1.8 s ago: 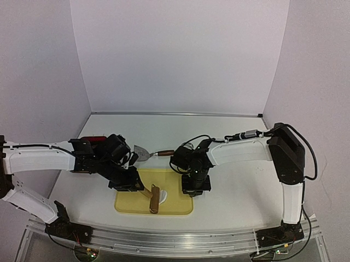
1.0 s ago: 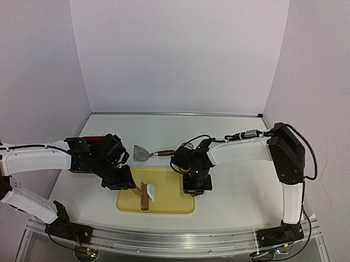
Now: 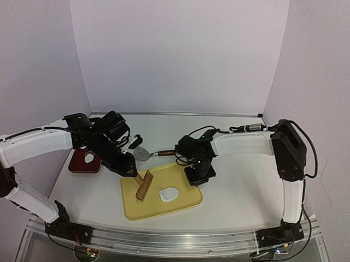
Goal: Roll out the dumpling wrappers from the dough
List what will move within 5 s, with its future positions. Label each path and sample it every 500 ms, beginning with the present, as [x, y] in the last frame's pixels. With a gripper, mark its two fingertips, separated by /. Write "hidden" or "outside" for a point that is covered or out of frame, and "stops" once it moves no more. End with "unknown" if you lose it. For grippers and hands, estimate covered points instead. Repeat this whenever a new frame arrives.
wooden dough roller: [142, 184] [164, 186] [164, 191] [166, 193] [170, 196] [173, 198] [164, 192] [159, 189] [157, 188] [156, 187] [154, 185]
white dough piece: [168, 194] [170, 196] [169, 197] [170, 198] [171, 198] [171, 198] [167, 196] [165, 194] [164, 193] [163, 192] [162, 189]
left gripper: [133, 177]/[137, 174] [153, 177]/[157, 174] [155, 182]/[160, 179] [157, 185]/[162, 181] [160, 187]/[165, 183] [162, 189]/[166, 185] [153, 182]/[157, 179] [147, 179]/[151, 176] [145, 179]/[149, 175] [144, 177]/[148, 173] [142, 175]/[146, 172]

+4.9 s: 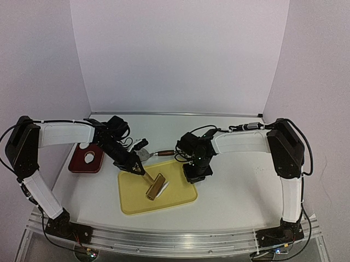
wooden dough roller: [154, 185] [159, 186] [163, 187] [168, 188] [172, 189] [176, 190] [181, 191] [185, 192] [183, 190] [172, 186] [170, 185]
white dough piece: [161, 189] [167, 191] [170, 192] [173, 193] [176, 194] [178, 194] [180, 195] [181, 195] [178, 192] [175, 190] [174, 190]
yellow cutting board: [157, 187] [160, 188] [161, 188] [163, 188] [165, 189] [167, 189] [168, 189] [168, 189] [166, 186] [164, 184] [164, 184]
left gripper: [142, 175]/[145, 171] [148, 177]/[152, 173] [152, 178]/[156, 174] [157, 179]/[160, 175] [161, 180]/[165, 176] [166, 181]/[170, 177] [171, 181]/[175, 178] [175, 182]/[180, 179] [176, 181]/[179, 177] [165, 179]/[170, 175] [163, 178]/[168, 175]
right gripper: [191, 182]/[194, 184] [195, 183]/[197, 185] [196, 183]/[199, 185] [198, 183]/[201, 185] [200, 184]/[203, 186] [202, 184]/[205, 186] [203, 184]/[205, 186] [203, 184]/[206, 186] [201, 182]/[204, 185] [198, 182]/[201, 184] [198, 182]/[201, 184]

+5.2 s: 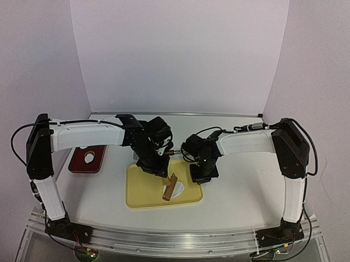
wooden dough roller: [169, 185] [165, 184] [164, 183] [163, 183] [162, 182] [160, 181] [155, 180] [150, 179] [156, 179] [166, 181] [170, 173]
white dough piece: [174, 189] [171, 187] [170, 186] [168, 185] [166, 184] [164, 182] [161, 180] [159, 179] [163, 181] [174, 187] [174, 189]
left gripper: [163, 178]/[167, 175] [159, 177]/[164, 174] [158, 176]/[162, 173] [155, 176]/[160, 172] [154, 175]/[159, 171] [152, 174]/[157, 170] [148, 172]/[153, 169] [144, 171]/[149, 168] [149, 171]/[154, 168] [158, 174]/[162, 171] [161, 167]/[166, 163]

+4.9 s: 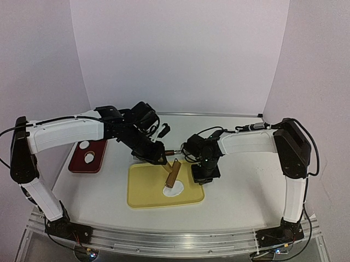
wooden dough roller: [171, 171] [165, 180] [161, 178] [158, 171] [155, 164] [153, 169] [153, 171] [156, 172] [166, 173] [176, 167] [175, 172]
yellow cutting board: [165, 185] [166, 188] [166, 190] [165, 190] [165, 190] [165, 190] [165, 190] [165, 190] [167, 193] [169, 192] [171, 193]
left gripper: [162, 165]/[167, 162] [158, 174]/[162, 170] [153, 171]/[158, 167] [149, 164]/[153, 160] [145, 157]/[149, 153] [142, 162]/[147, 158] [142, 163]/[147, 159] [145, 164]/[150, 160] [156, 164]/[160, 160] [167, 157]/[171, 154] [166, 163]/[171, 160]
right gripper: [200, 183]/[202, 185] [200, 179]/[202, 181] [201, 181]/[206, 185] [204, 186]/[212, 192] [207, 190]/[218, 199] [196, 193]/[203, 199] [195, 197]/[200, 201] [196, 192]/[199, 196] [197, 175]/[199, 178] [193, 171]/[196, 173] [193, 171]/[196, 173]

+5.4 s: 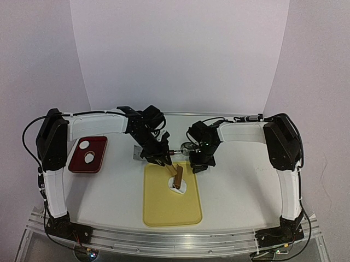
wooden dough roller: [176, 175] [175, 176] [176, 178] [177, 180] [173, 180] [172, 181] [174, 183] [172, 184] [169, 185] [173, 187] [177, 189]
left gripper: [167, 166]/[172, 163] [166, 169]/[170, 165] [167, 172]/[171, 168] [168, 174]/[172, 170] [164, 175]/[167, 171] [162, 175]/[165, 171] [164, 177]/[167, 173] [161, 178]/[165, 174] [158, 179]/[162, 176] [163, 181]/[166, 177] [166, 183]/[169, 179]

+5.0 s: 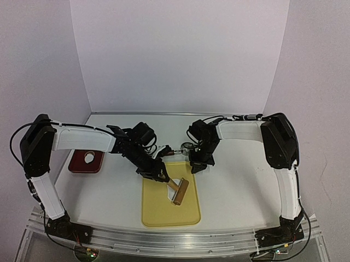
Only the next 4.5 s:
wooden dough roller: [177, 189] [171, 187] [169, 186] [167, 186] [166, 185] [163, 184] [160, 183] [151, 179] [154, 178] [165, 182]
left gripper: [166, 183]/[170, 179] [159, 181]/[163, 177] [156, 180]/[160, 176] [155, 179]/[158, 175] [153, 178]/[157, 174] [150, 177]/[154, 173] [147, 176]/[151, 172] [140, 172]/[144, 168] [144, 170]/[148, 167] [155, 173]/[160, 170]

